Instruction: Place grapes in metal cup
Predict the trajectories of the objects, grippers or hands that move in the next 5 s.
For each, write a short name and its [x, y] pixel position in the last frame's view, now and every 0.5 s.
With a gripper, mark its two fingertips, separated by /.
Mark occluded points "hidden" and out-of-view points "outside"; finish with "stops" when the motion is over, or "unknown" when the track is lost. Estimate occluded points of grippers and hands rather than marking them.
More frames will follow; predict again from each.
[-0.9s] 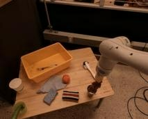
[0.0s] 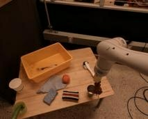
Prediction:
bunch of dark red grapes: [97, 89] [96, 88] [95, 88] [94, 88] [93, 88] [93, 88] [93, 87] [93, 88] [93, 89] [92, 89] [93, 90]
robot's right gripper: [94, 80]/[95, 78] [94, 79]/[94, 77] [93, 79]/[94, 78] [92, 80]/[93, 79] [92, 81]/[93, 79] [91, 80]/[92, 79] [91, 80]/[91, 79] [90, 81]/[90, 80] [89, 84]/[90, 80] [87, 88]/[92, 77] [87, 88]/[92, 77]

